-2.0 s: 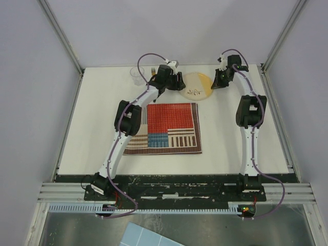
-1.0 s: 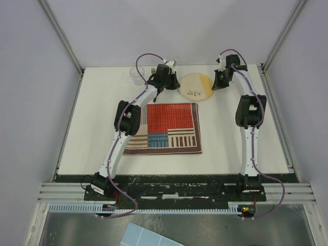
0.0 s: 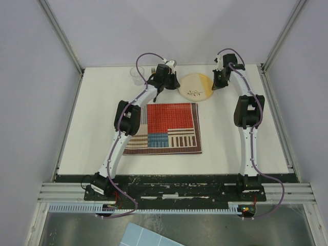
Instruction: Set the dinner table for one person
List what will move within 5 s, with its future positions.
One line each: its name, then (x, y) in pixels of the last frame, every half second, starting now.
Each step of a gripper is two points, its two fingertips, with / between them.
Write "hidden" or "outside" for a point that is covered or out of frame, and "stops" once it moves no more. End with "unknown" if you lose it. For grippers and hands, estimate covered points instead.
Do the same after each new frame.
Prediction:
cream and yellow plate: (196, 87) (195, 86) (194, 85) (193, 84) (194, 86) (196, 89) (203, 96) (207, 100) stops
robot's left gripper: (181, 86)/(181, 86) (180, 85)/(180, 85) (179, 83)/(179, 83) (179, 82)/(179, 82) (178, 81)/(178, 81) (184, 86)/(184, 86) (192, 90)/(192, 90) (189, 88)/(194, 90) (169, 82)/(177, 85) (146, 101)/(146, 101) (133, 108)/(133, 108)
robot's right gripper: (212, 89)/(212, 89) (212, 88)/(212, 88) (211, 86)/(211, 86) (210, 85)/(210, 85) (210, 85)/(210, 85) (202, 87)/(202, 87) (201, 88)/(201, 88) (211, 85)/(211, 85) (216, 86)/(216, 86) (206, 108)/(206, 108) (206, 122)/(206, 122)

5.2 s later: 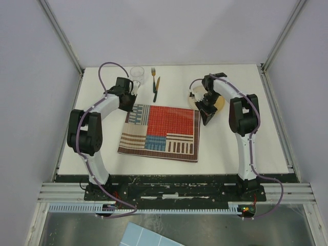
robot's left gripper: (131, 110)/(131, 110) (129, 110)/(129, 110) (128, 110)/(128, 110) (128, 110)/(128, 110) (138, 96)/(138, 96) (170, 82)/(174, 84) (180, 86)/(186, 89) (183, 87)/(188, 90) (183, 89)/(187, 92) (183, 92)/(188, 94) (184, 94)/(190, 96)
robot's right gripper: (204, 125)/(204, 125) (200, 124)/(200, 124) (194, 120)/(194, 120) (196, 118)/(196, 118) (206, 94)/(206, 94) (222, 92)/(223, 91) (221, 96)/(227, 95) (224, 97)/(229, 98) (223, 101)/(227, 103) (221, 102)/(224, 105) (219, 101)/(222, 105)

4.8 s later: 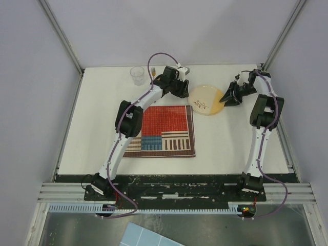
cream and yellow plate: (206, 100) (204, 99) (204, 99) (204, 99) (203, 97) (202, 96) (203, 96) (205, 96) (207, 95) (209, 93) (212, 89)
robot's left gripper: (183, 93)/(189, 96) (186, 93)/(192, 95) (188, 94)/(190, 94) (188, 94)/(189, 94) (187, 93)/(188, 93) (187, 93)/(188, 93) (188, 93)/(188, 93) (190, 94)/(190, 94) (190, 94)/(190, 94) (187, 94)/(187, 94) (181, 93)/(182, 93)
robot's right gripper: (220, 101)/(223, 105) (218, 101)/(221, 105) (218, 101)/(221, 105) (218, 99)/(221, 103) (217, 97)/(219, 101) (205, 98)/(207, 101) (207, 97)/(208, 98) (210, 98)/(211, 99) (212, 97)/(212, 98) (213, 94)/(214, 95) (218, 91)/(218, 92)

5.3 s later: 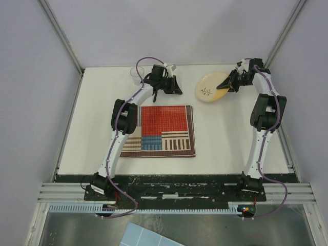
cream and yellow plate: (213, 87) (211, 86) (200, 98) (188, 115) (173, 124) (161, 123) (158, 125) (154, 124) (153, 123) (152, 125) (152, 127)
robot's left gripper: (181, 93)/(182, 93) (178, 91)/(179, 91) (168, 84)/(170, 84) (155, 93)/(157, 94) (136, 103)/(138, 103) (131, 107)/(133, 107) stops
robot's right gripper: (217, 88)/(218, 89) (215, 87)/(216, 88) (205, 99)/(206, 100) (193, 115)/(194, 115) (179, 123)/(180, 123) (167, 121)/(168, 122) (163, 124)/(164, 124) (160, 123)/(161, 123) (159, 123)/(160, 123) (157, 125)/(158, 126) (157, 127)/(158, 127)

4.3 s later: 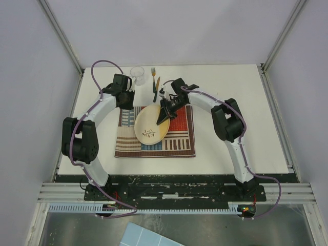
cream and yellow plate: (152, 125) (152, 126) (152, 128) (154, 129) (156, 130) stops
robot's right gripper: (157, 124)/(158, 124) (156, 126)/(157, 126) (158, 128)/(159, 129) (160, 129)/(161, 129) (161, 129)/(162, 129) (160, 128)/(163, 129) (163, 128)/(165, 129) (166, 128)/(168, 129) (166, 128)/(168, 128) (165, 127)/(167, 127) (169, 128)/(172, 128)

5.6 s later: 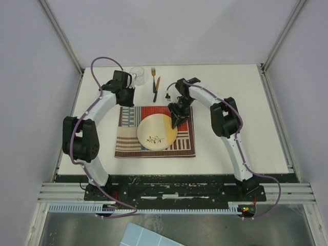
robot's left gripper: (132, 105)/(133, 105) (131, 106)/(134, 106) (134, 117)/(137, 118) (136, 121)/(139, 122) (137, 126)/(140, 127) (138, 126)/(140, 127) (138, 127)/(141, 127) (138, 126)/(141, 127) (139, 126)/(141, 126) (141, 126)/(141, 126) (144, 123)/(144, 123)

